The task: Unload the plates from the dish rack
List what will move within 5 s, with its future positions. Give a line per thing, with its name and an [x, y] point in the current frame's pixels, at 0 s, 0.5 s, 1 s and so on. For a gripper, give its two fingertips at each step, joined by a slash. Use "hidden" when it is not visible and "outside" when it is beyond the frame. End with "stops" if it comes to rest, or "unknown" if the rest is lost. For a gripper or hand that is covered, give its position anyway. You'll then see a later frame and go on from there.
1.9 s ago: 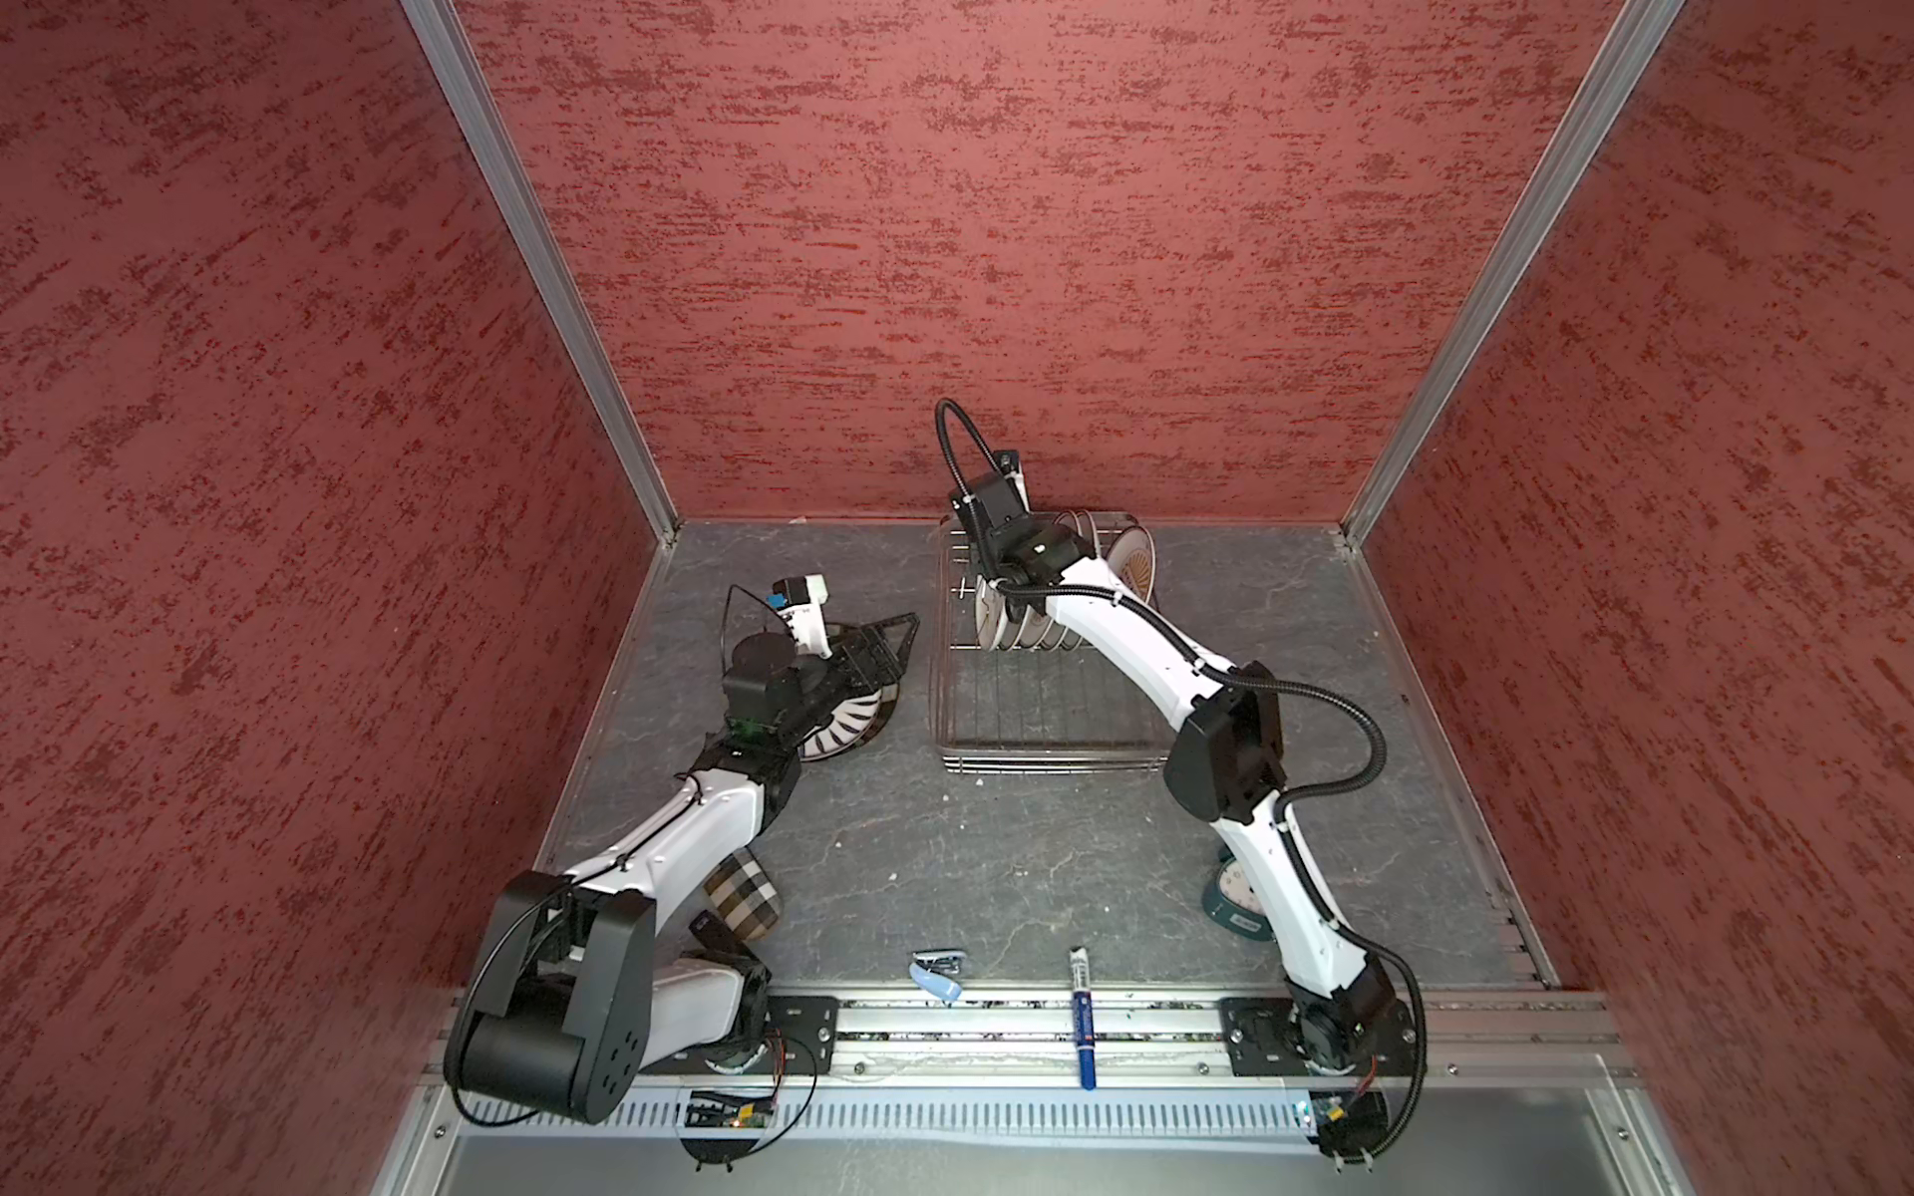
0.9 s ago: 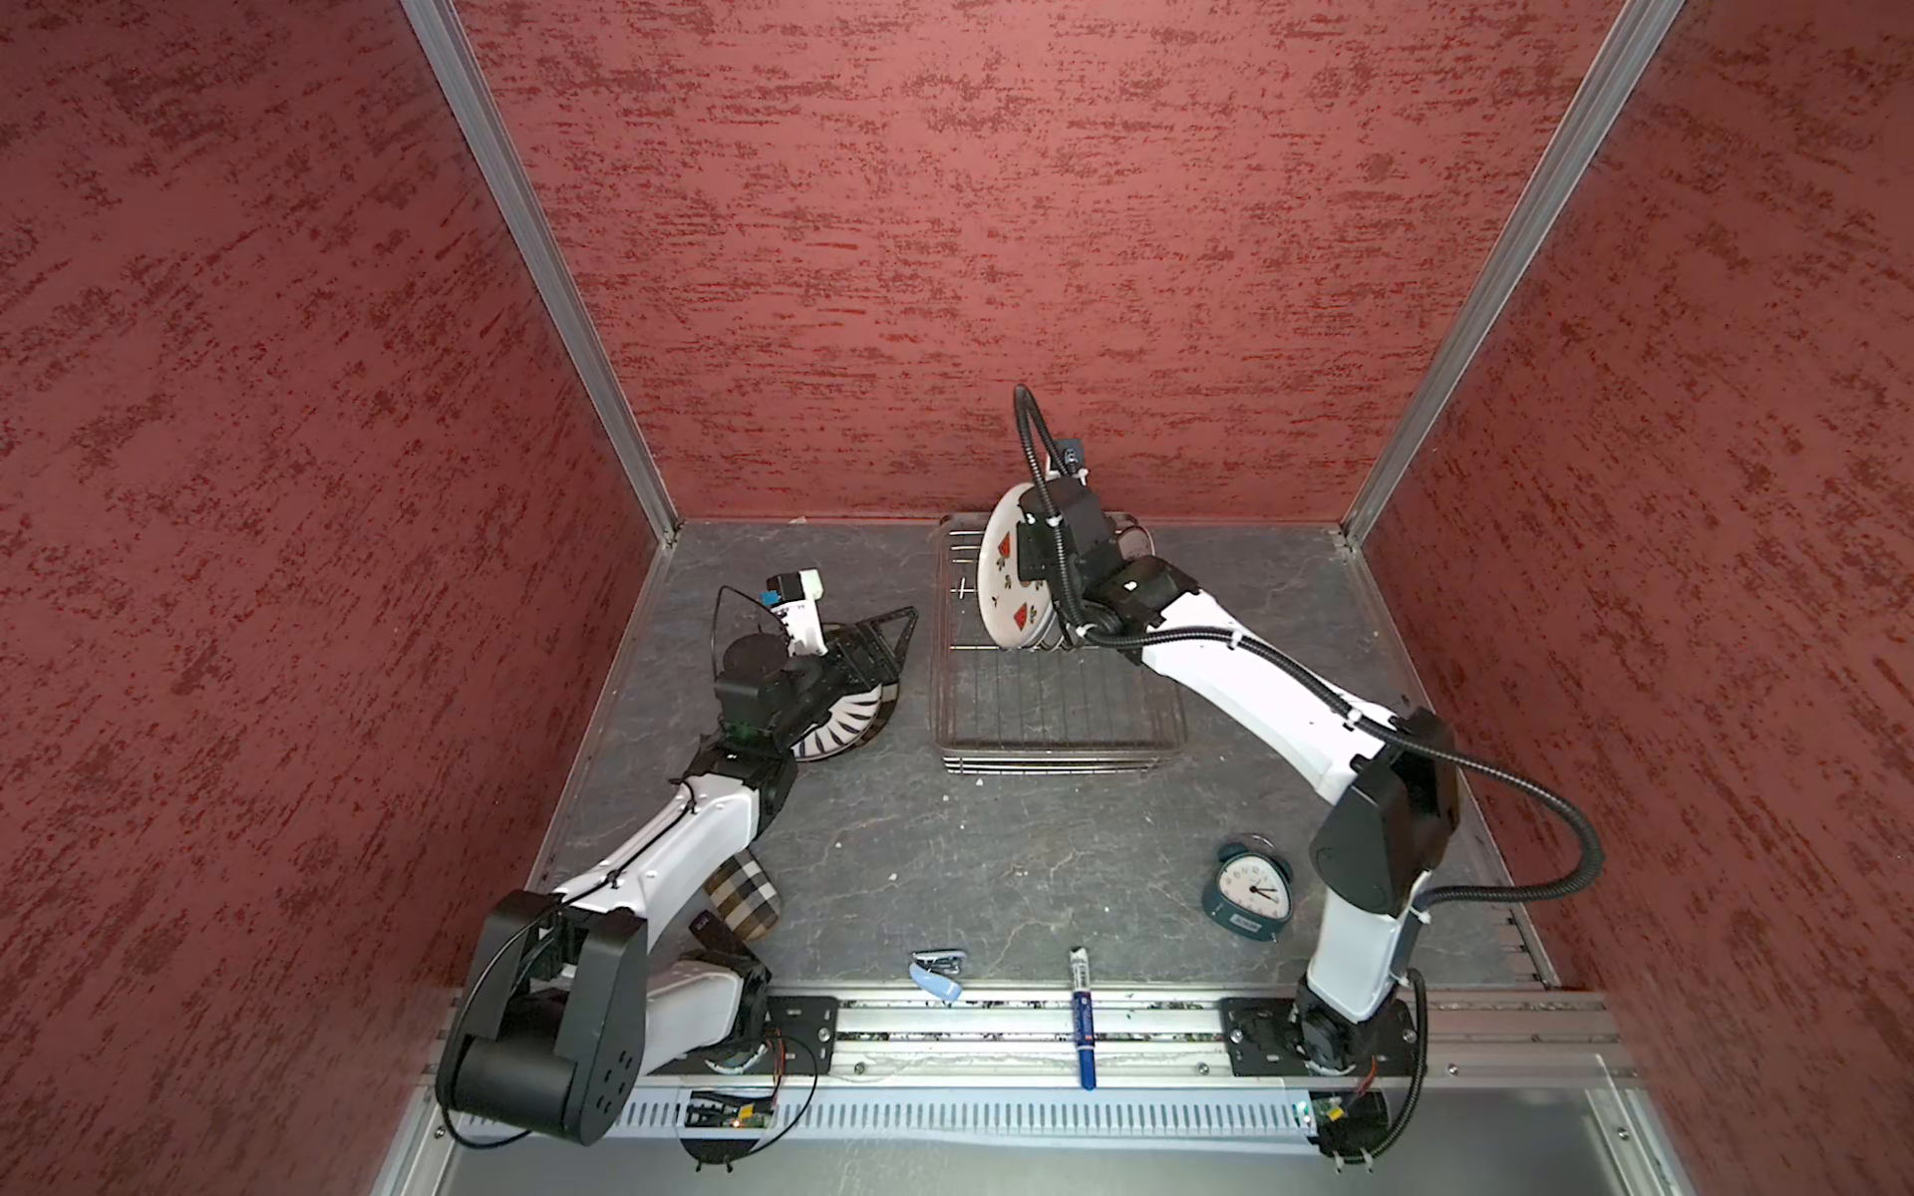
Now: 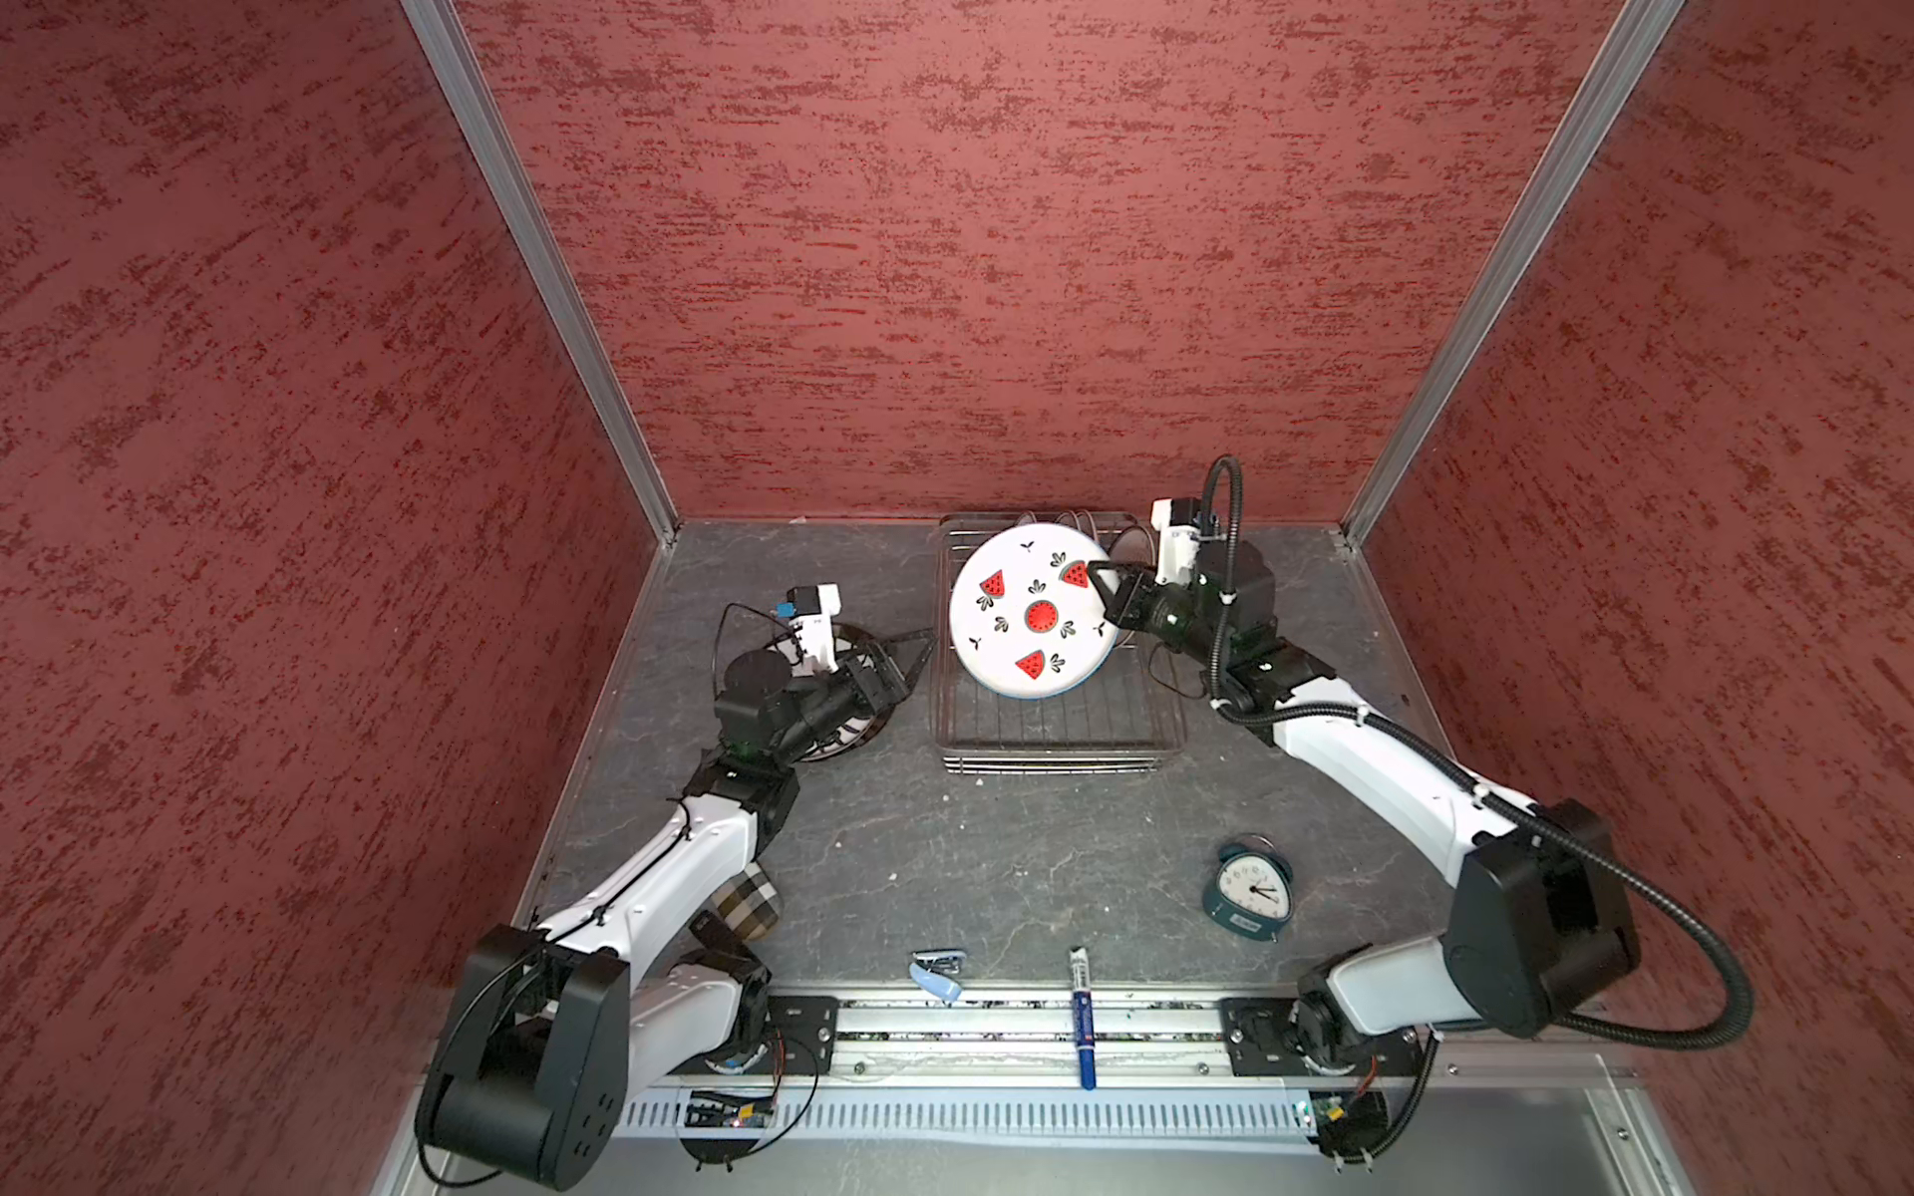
white watermelon-pattern plate: [1035, 610] [1008, 634] [1005, 643] [1002, 652] [957, 639] [883, 637] [822, 673] [803, 701] [794, 698] [805, 694] [810, 691]
robot's left gripper: [899, 643]/[934, 634] [953, 663]/[969, 657] [957, 672]/[961, 669] [953, 675]/[956, 672] [912, 666]/[914, 663] [844, 665]/[847, 661] [782, 708]/[784, 703] [768, 739]/[770, 733] [760, 734]/[763, 728] [761, 734]/[772, 715] [750, 731]/[772, 698]
robot's right gripper: [1087, 566]/[1091, 567] [1065, 586]/[1068, 588] [1060, 601]/[1064, 603] [1041, 613]/[1056, 619] [1031, 603]/[1063, 610] [1018, 618]/[1054, 609] [943, 657]/[976, 621] [924, 678]/[956, 640] [911, 688]/[945, 648] stops

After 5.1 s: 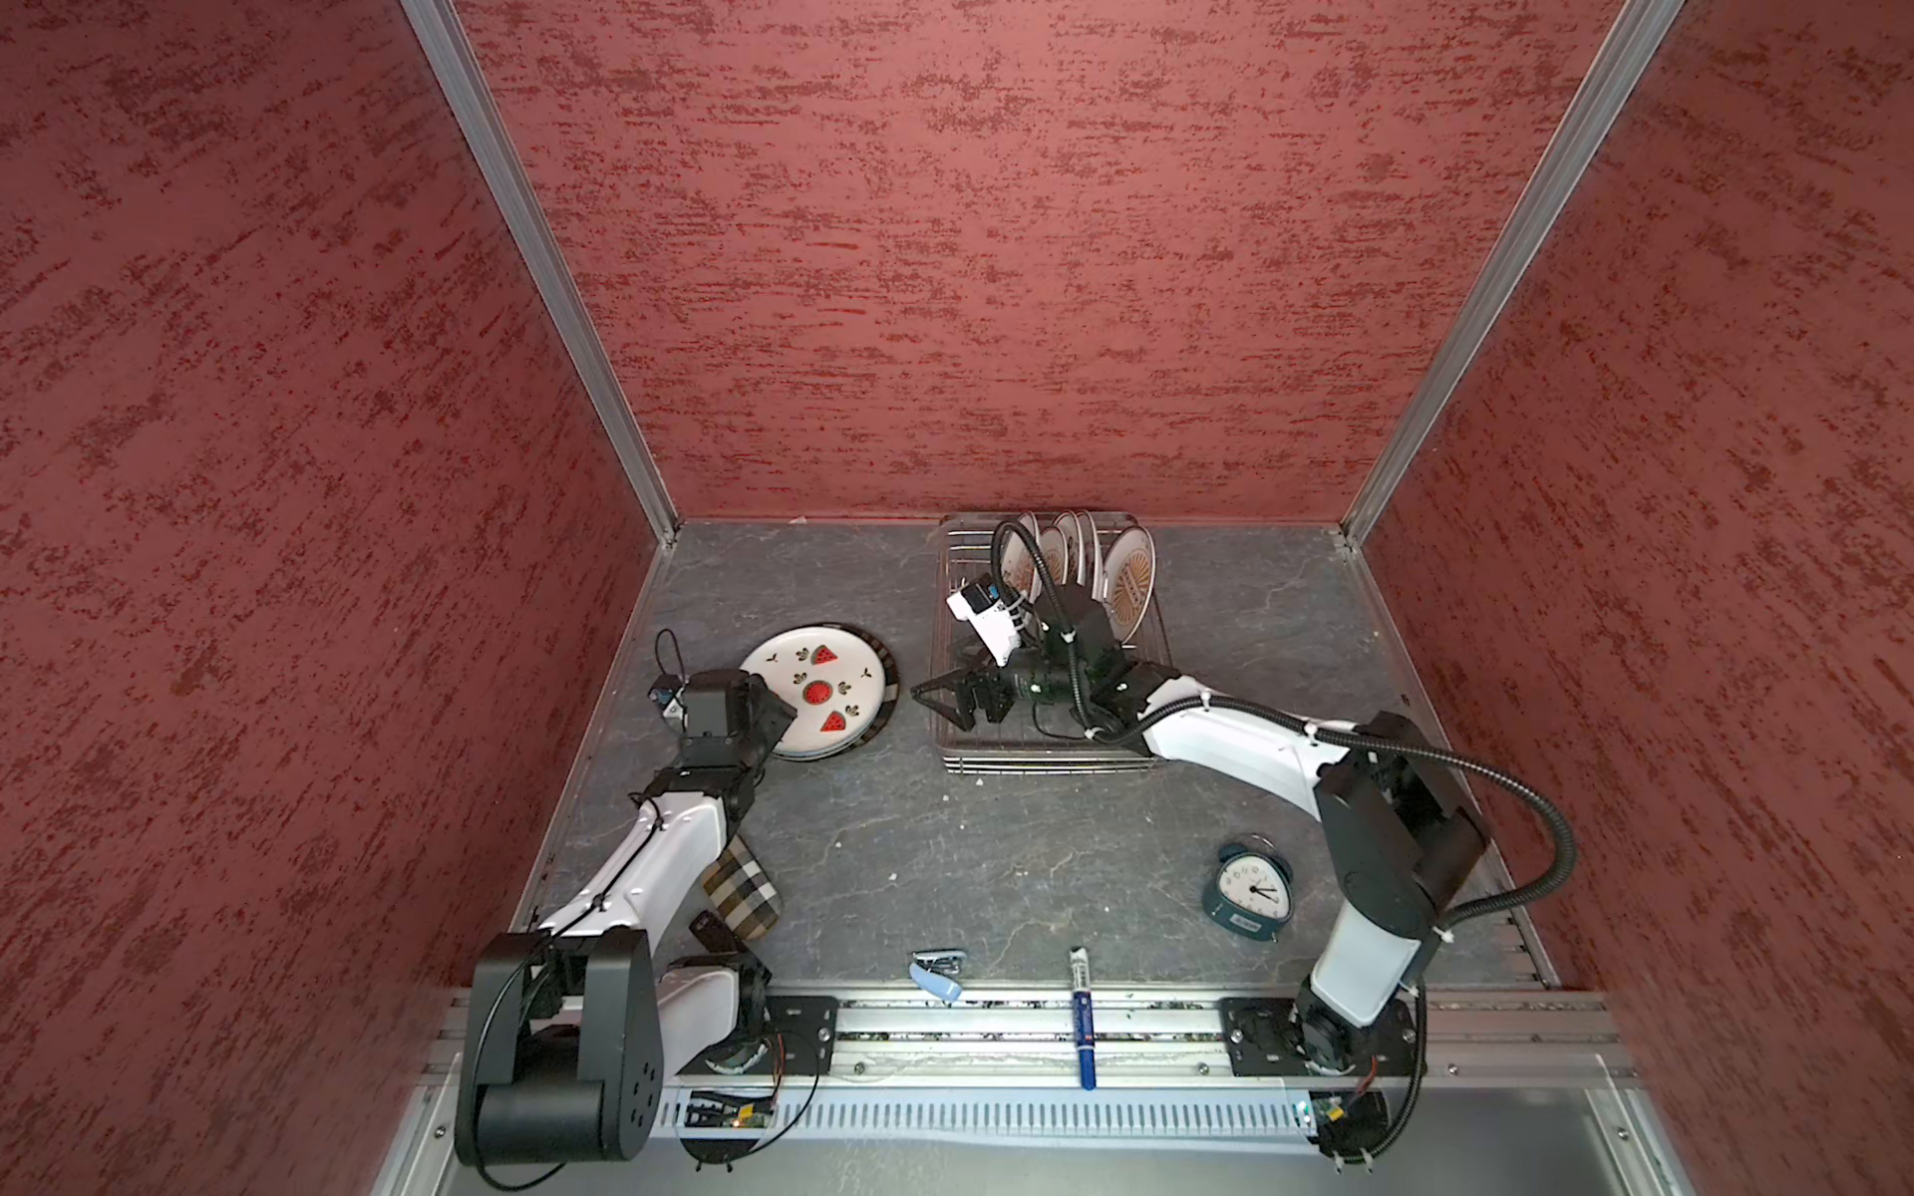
robot's left gripper: [743, 736]/[773, 694] [739, 733]/[769, 694] [750, 730]/[777, 697] [735, 713]/[780, 660] [839, 668]/[887, 647] [949, 692]/[993, 701] [987, 697]/[1029, 711] [940, 688]/[987, 691] [919, 699]/[969, 702] stops
robot's right gripper: [914, 692]/[948, 652] [915, 690]/[951, 651] [916, 688]/[953, 650] [926, 680]/[967, 643] [1007, 645]/[1063, 616] [1090, 674]/[1153, 666] [1111, 697]/[1172, 698] [1098, 620]/[1156, 622] [1104, 556]/[1142, 558] [1065, 550]/[1091, 548] [1020, 552]/[1047, 548]

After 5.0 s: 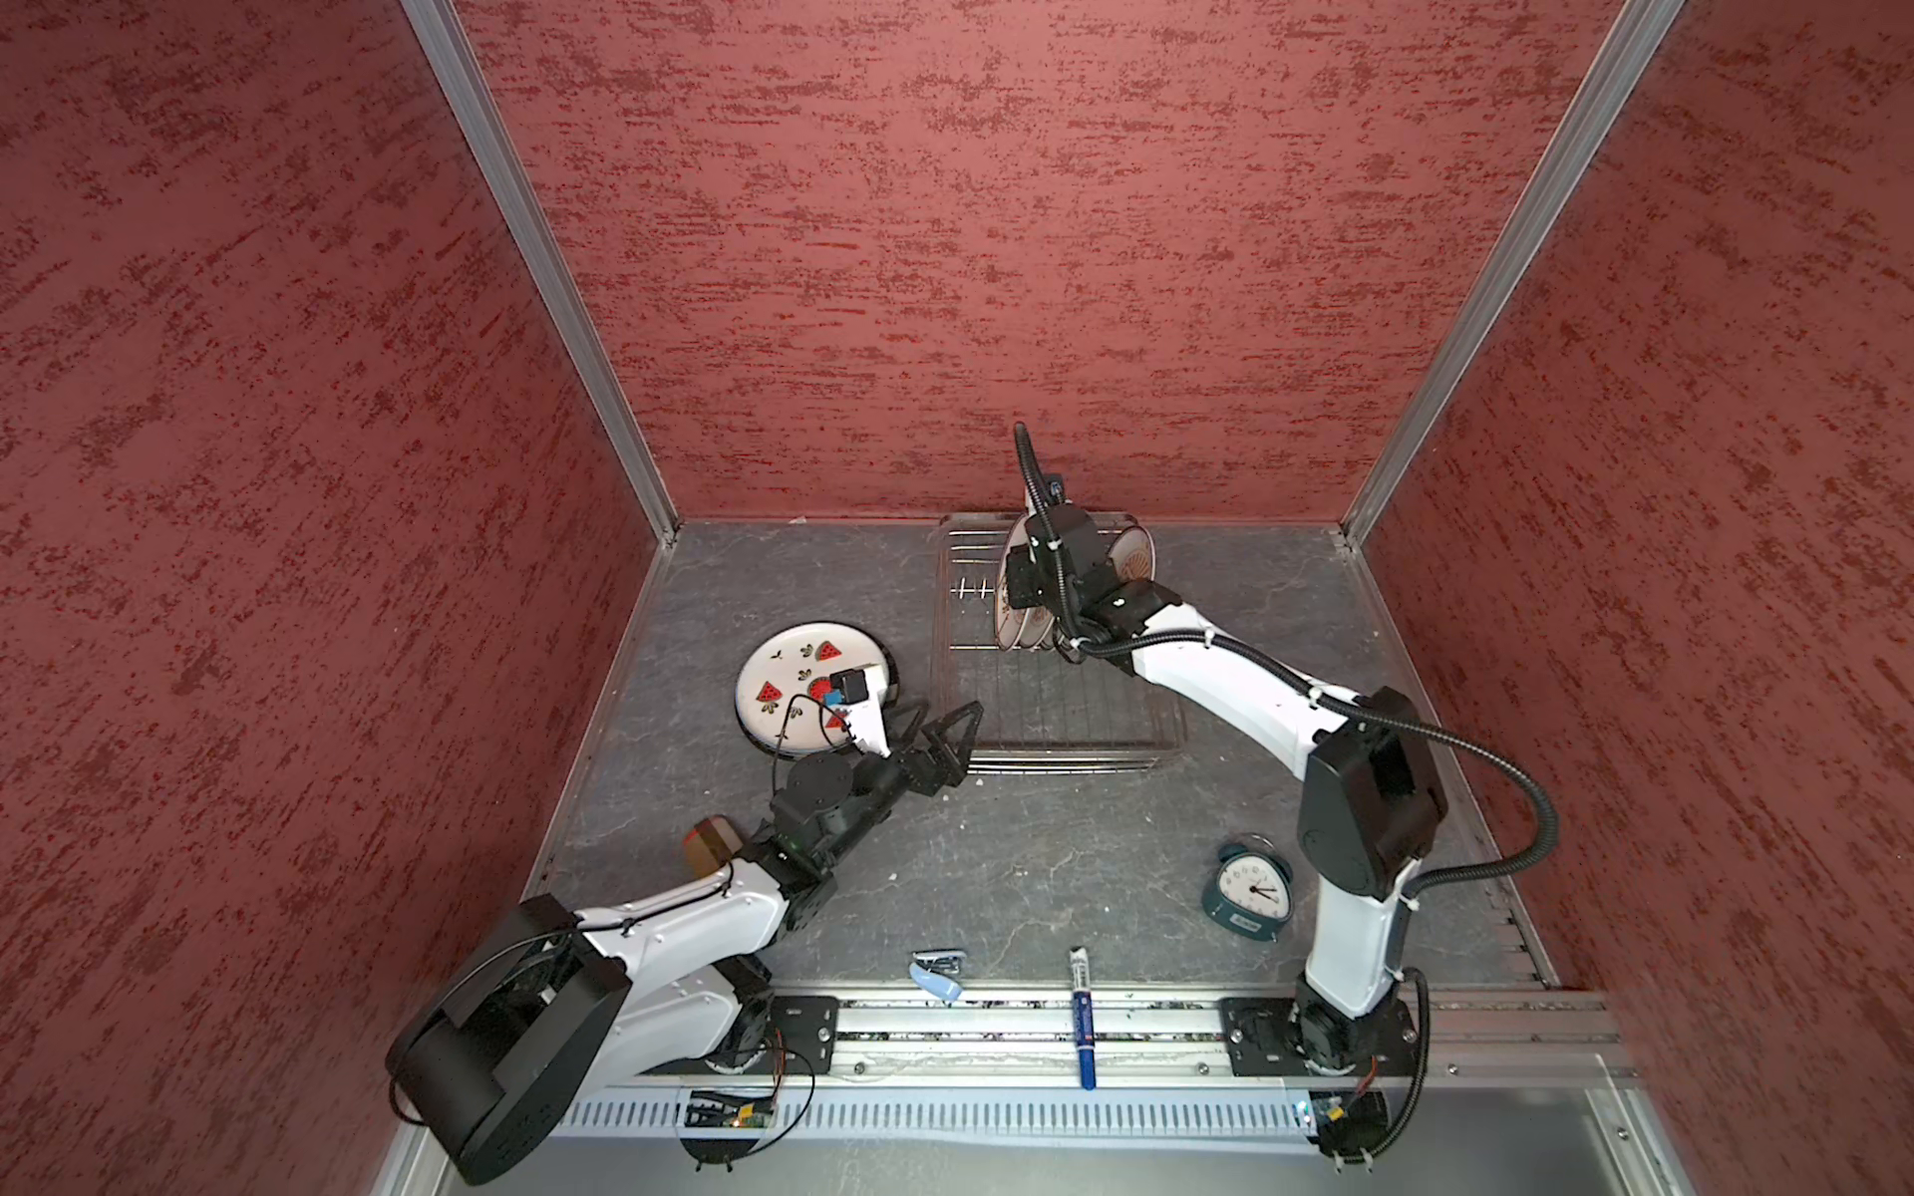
orange sunburst plate: [1017, 583] [1017, 583] [1017, 583] [1014, 583] [1007, 585] [1011, 553] [1017, 595] [1053, 637] [1026, 700] [1002, 712] [989, 713]
robot's left gripper: [929, 700]/[978, 706] [920, 701]/[971, 706] [922, 705]/[972, 710] [918, 707]/[968, 714] [912, 710]/[963, 717] [900, 712]/[953, 715] [887, 705]/[935, 705] [915, 708]/[950, 721] [940, 736]/[958, 741] [949, 744]/[956, 745] [940, 744]/[942, 744]
robot's right gripper: [1020, 552]/[1047, 548] [1022, 564]/[1046, 560] [1026, 558]/[1040, 556] [1032, 544]/[1037, 543] [1027, 546]/[1032, 545] [1043, 513]/[1049, 513] [1053, 566]/[1058, 566] [1104, 615]/[1108, 614] [1076, 669]/[1079, 669] [1054, 679]/[1057, 678] [1029, 693]/[1044, 687]

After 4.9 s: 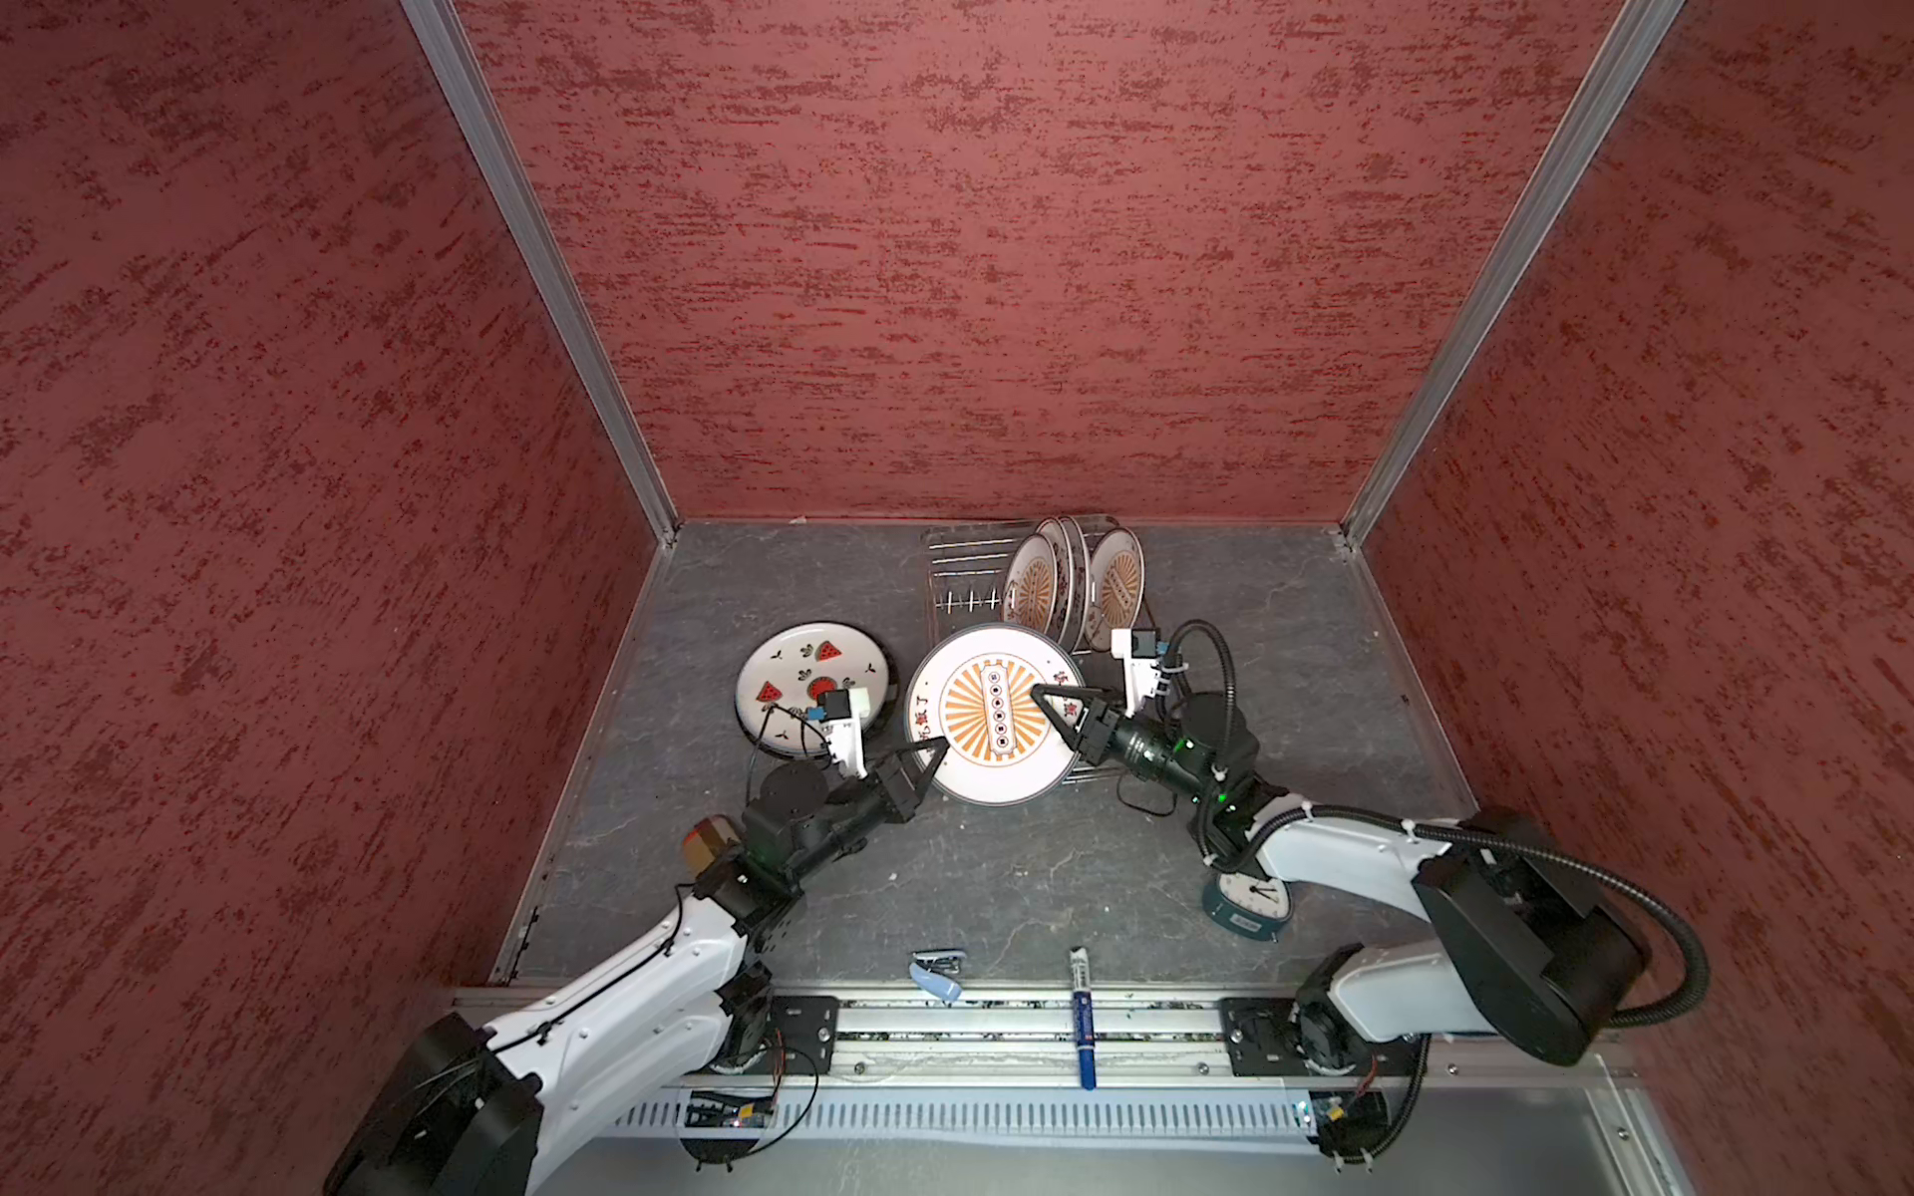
orange sunburst plate: [996, 712] [963, 718] [858, 745] [837, 794] [844, 818] [864, 820] stops
robot's left gripper: [945, 743]/[947, 743] [911, 753]/[913, 752] [815, 792]/[817, 789] [793, 842]/[796, 838] [809, 865]/[812, 861] [833, 865]/[835, 858] [815, 892]/[832, 846] [781, 892]/[815, 818] [767, 834]/[816, 774] [842, 730]/[892, 717] [908, 698]/[952, 715]
robot's right gripper: [1033, 690]/[1044, 686] [1039, 708]/[1069, 686] [1034, 741]/[1066, 702] [1007, 765]/[1031, 709] [998, 784]/[1020, 726] [966, 787]/[988, 729] [942, 789]/[967, 732] [939, 770]/[971, 717] [962, 668]/[1017, 633] [1025, 572]/[1077, 562] [1048, 537]/[1066, 535]

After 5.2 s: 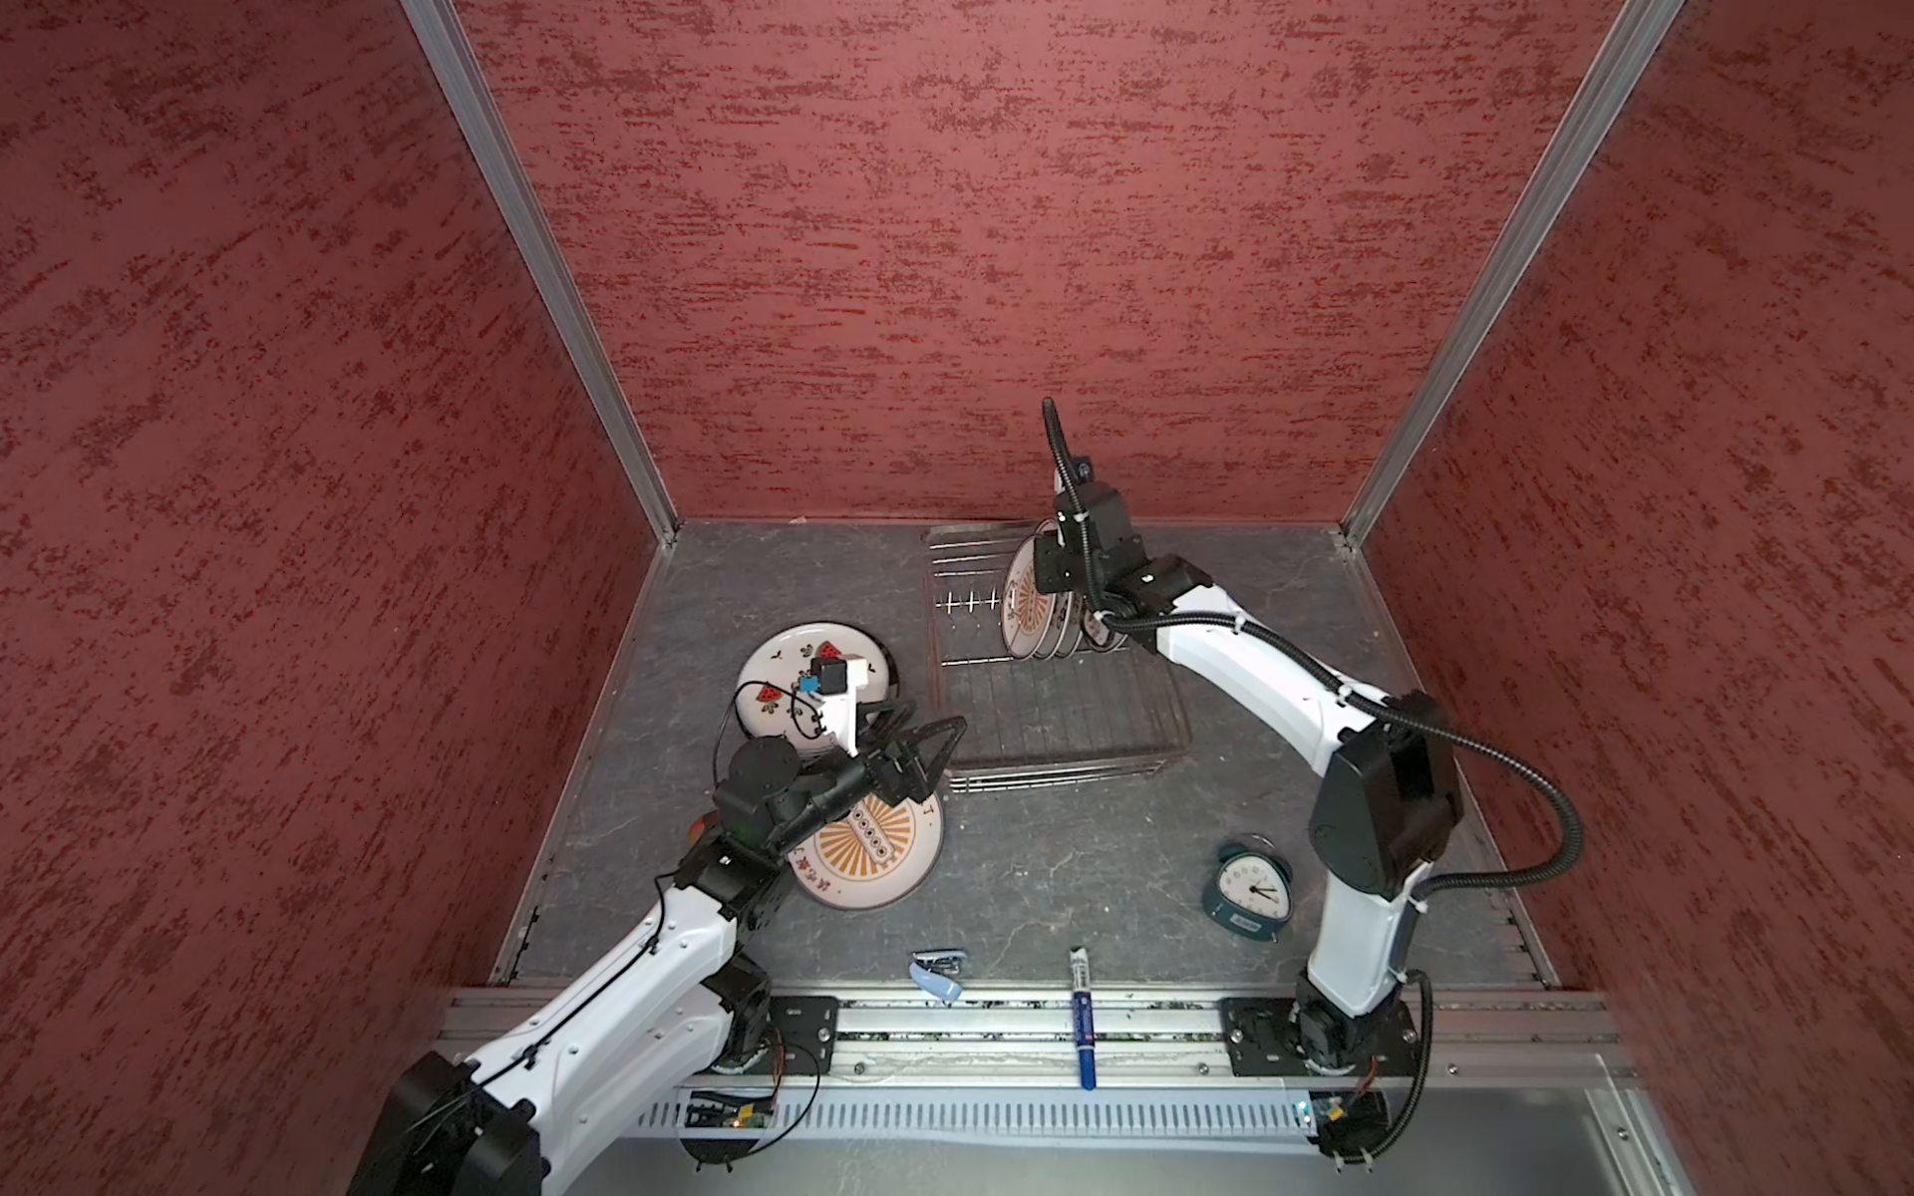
white plate with red characters: [1059, 586] [1059, 586] [1058, 585] [1057, 584] [1056, 578] [1069, 544] [1124, 544] [1075, 647] [1017, 697] [995, 709] [987, 714]
robot's left gripper: [919, 700]/[963, 722] [934, 706]/[980, 733] [931, 704]/[980, 727] [930, 701]/[979, 721] [932, 702]/[982, 721] [919, 704]/[970, 719] [921, 717]/[972, 731] [923, 722]/[963, 744] [931, 737]/[946, 738] stops
robot's right gripper: [1052, 541]/[1071, 539] [1067, 553]/[1077, 552] [1065, 555]/[1076, 553] [1074, 554]/[1079, 553] [1081, 541]/[1085, 540] [1091, 508]/[1096, 507] [1165, 525]/[1171, 526] [1140, 635]/[1144, 634] [1068, 682]/[1071, 681] [1057, 689]/[1058, 688] [1033, 704]/[1041, 698]

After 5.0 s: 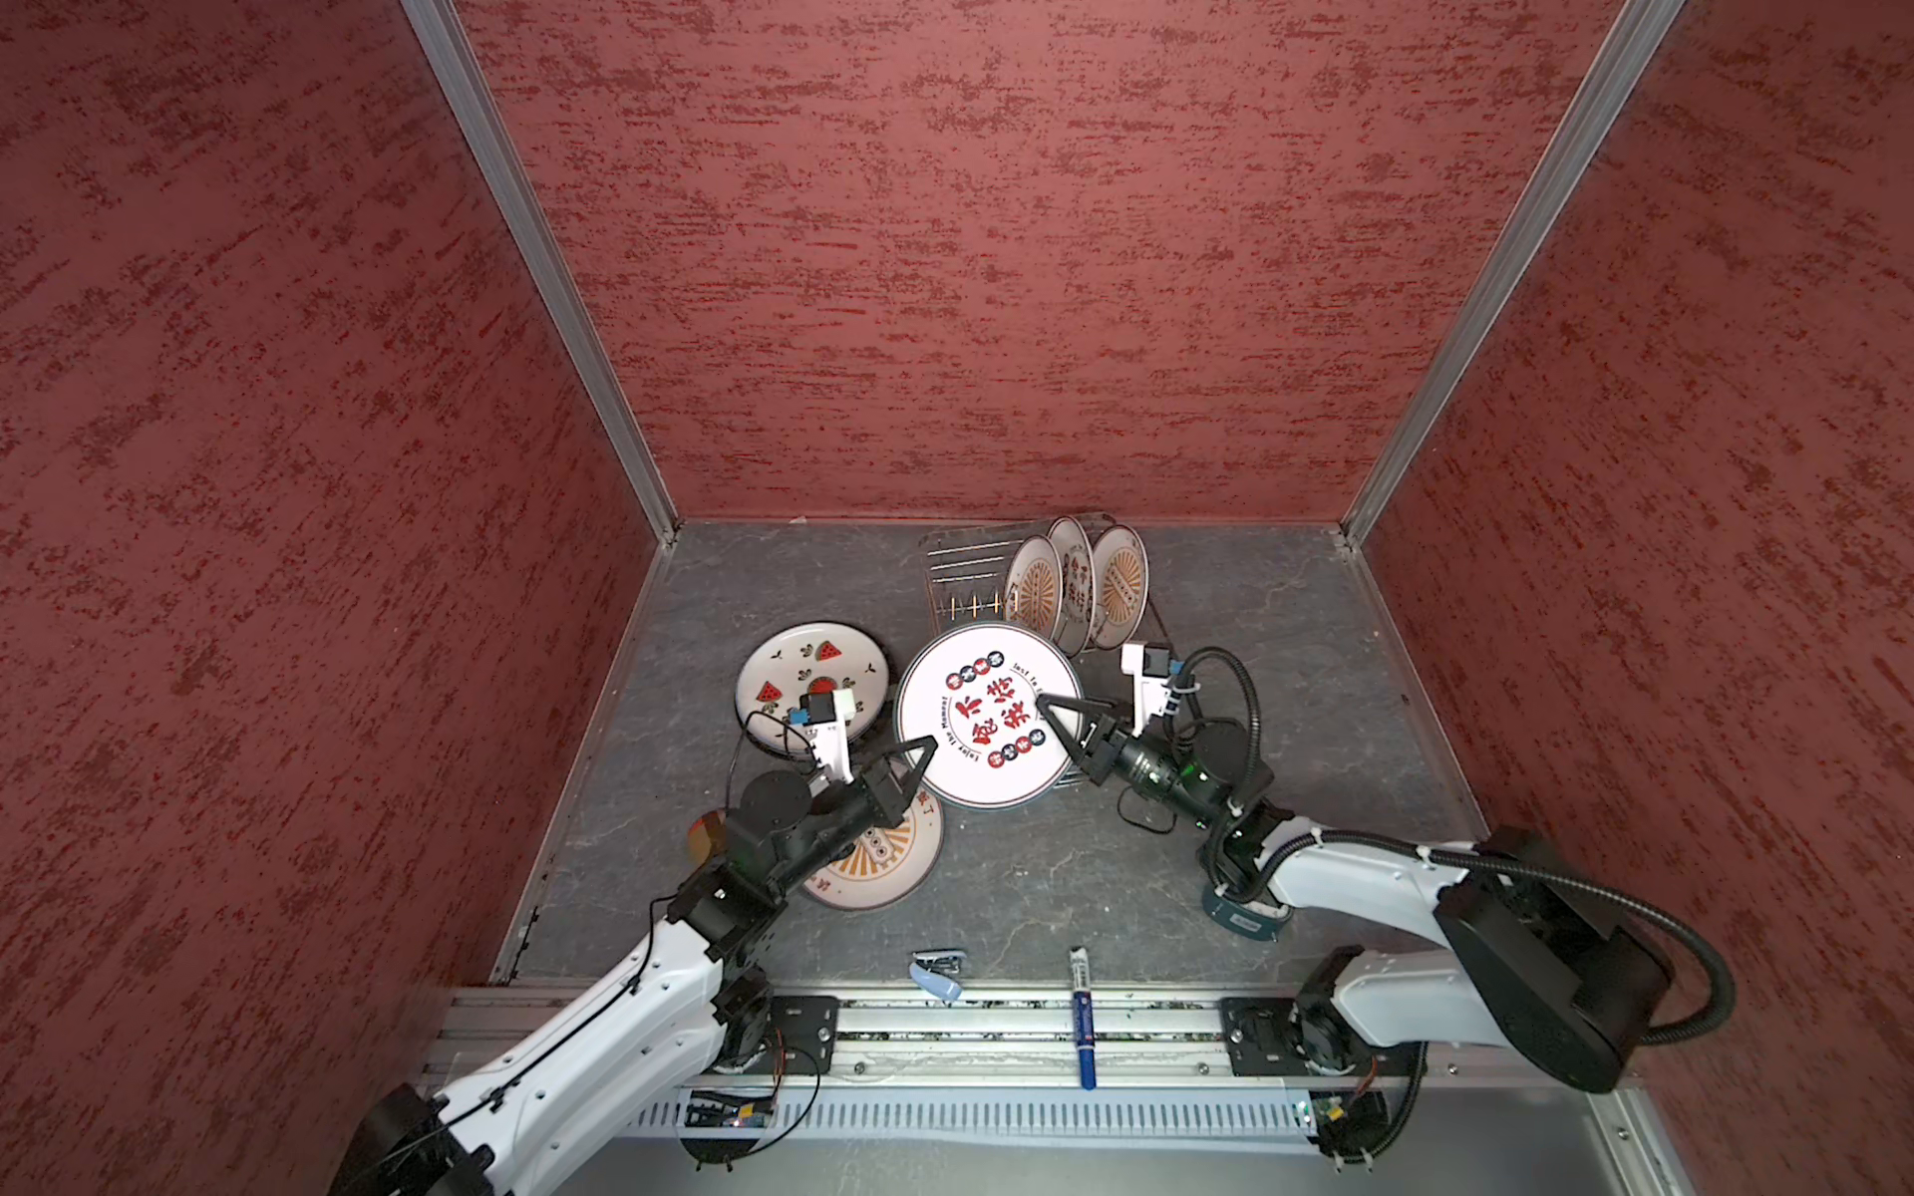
white plate with red characters: [990, 715] [951, 706] [894, 704] [864, 728] [845, 772] [845, 794] [856, 810] [858, 811] [856, 828] stops
robot's left gripper: [932, 742]/[934, 742] [897, 739]/[898, 738] [848, 745]/[850, 744] [822, 777]/[823, 776] [803, 820]/[804, 818] [800, 845]/[802, 843] [818, 856]/[819, 854] [816, 861]/[827, 839] [789, 885]/[816, 831] [785, 881]/[812, 827] [752, 842]/[787, 784]
robot's right gripper: [1038, 700]/[1044, 696] [989, 722]/[1013, 696] [991, 720]/[1023, 685] [964, 703]/[1016, 665] [949, 722]/[1002, 680] [902, 752]/[954, 698] [901, 761]/[953, 706] [902, 759]/[954, 705] [902, 758]/[954, 704] [904, 754]/[957, 700] [933, 687]/[1001, 654]

